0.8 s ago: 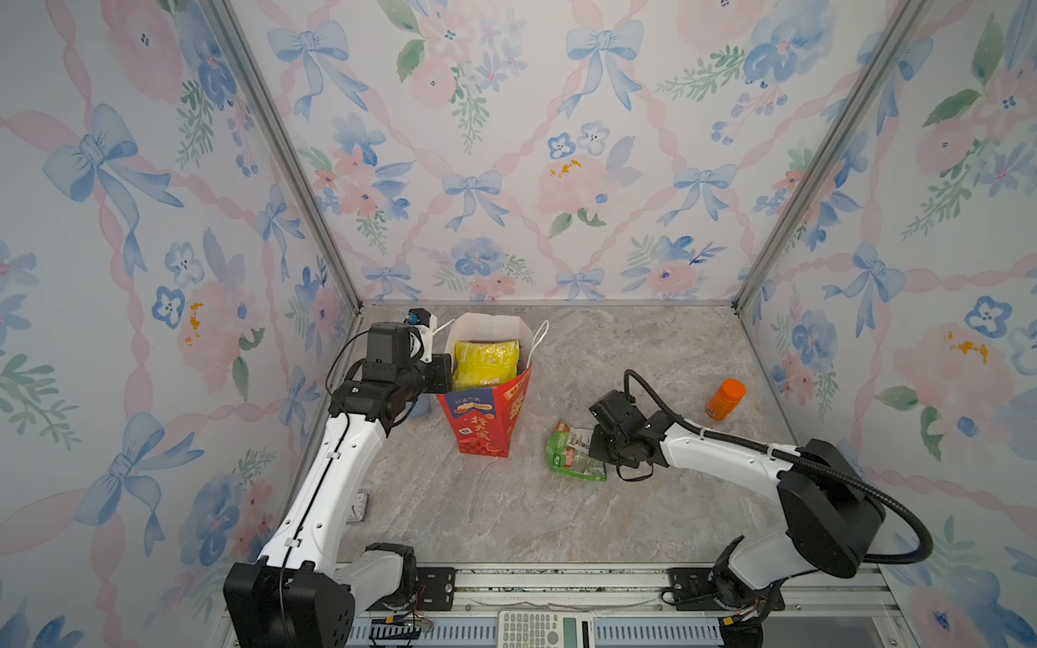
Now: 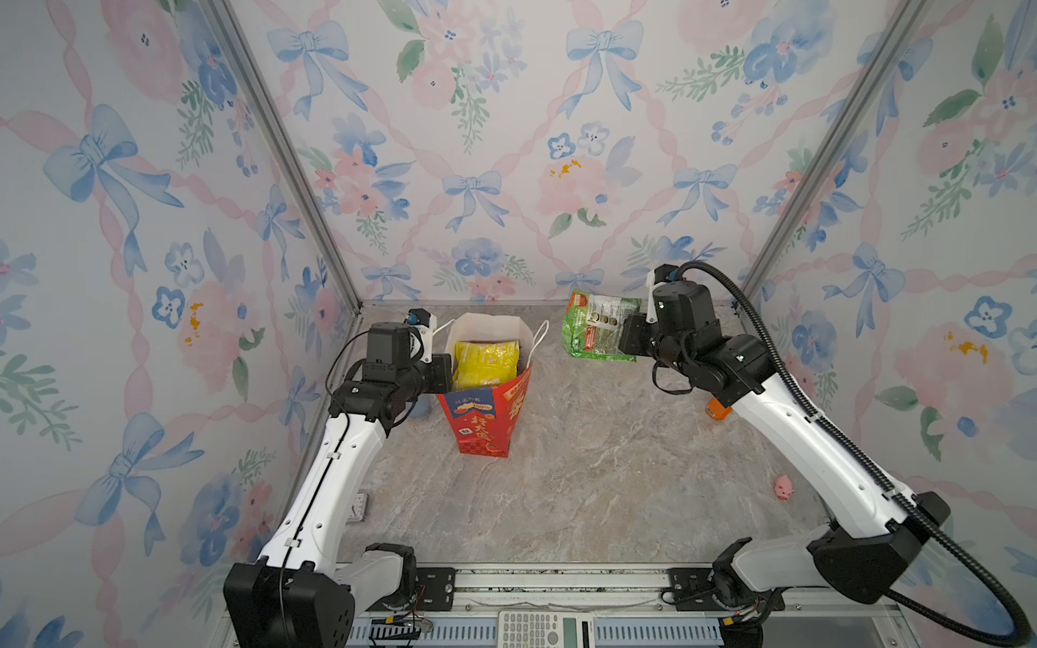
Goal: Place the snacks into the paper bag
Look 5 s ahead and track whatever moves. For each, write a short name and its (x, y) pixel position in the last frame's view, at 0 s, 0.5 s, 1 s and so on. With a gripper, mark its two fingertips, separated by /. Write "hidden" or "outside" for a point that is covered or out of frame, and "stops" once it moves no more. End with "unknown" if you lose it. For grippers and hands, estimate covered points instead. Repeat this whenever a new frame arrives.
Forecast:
green snack packet: (601, 326) (535, 280) (489, 311) (491, 324) (490, 338) (488, 352) (487, 363) (494, 364) (501, 366) stops
robot's left gripper: (451, 364)/(451, 364) (451, 364)/(451, 364) (445, 360)/(455, 360) (426, 353)/(466, 353) (408, 338)/(453, 338) (387, 326)/(436, 325) (381, 329)/(431, 327) (376, 331)/(426, 328) (372, 335)/(423, 330) (366, 341)/(416, 333) (366, 358)/(412, 347)
robot's right gripper: (626, 323)/(628, 323) (562, 272)/(564, 272) (515, 297)/(517, 296) (515, 309)/(516, 308) (513, 319)/(514, 318) (494, 340)/(511, 332) (478, 333)/(512, 316) (470, 319)/(503, 307) (460, 309)/(487, 299) (496, 289)/(525, 276) (651, 318)/(693, 315)

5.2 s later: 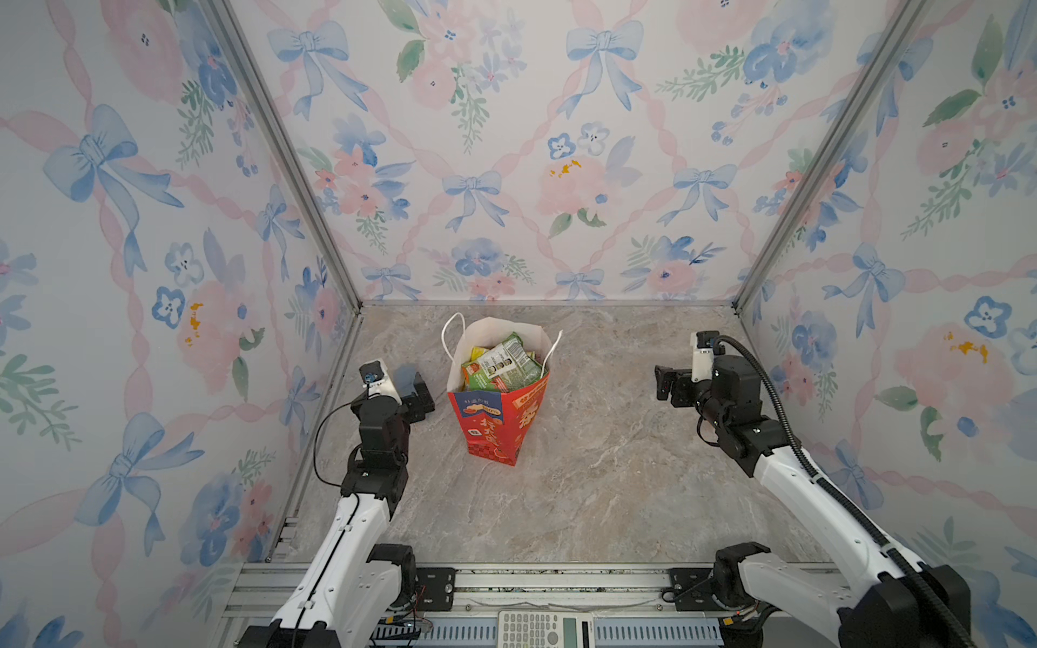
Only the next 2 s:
robot's left gripper: (375, 386)/(418, 375) (381, 416)/(422, 406) (393, 405)/(433, 400) (400, 401)/(440, 399) unknown
robot's right gripper: (657, 368)/(698, 366) (665, 389)/(706, 388) stops

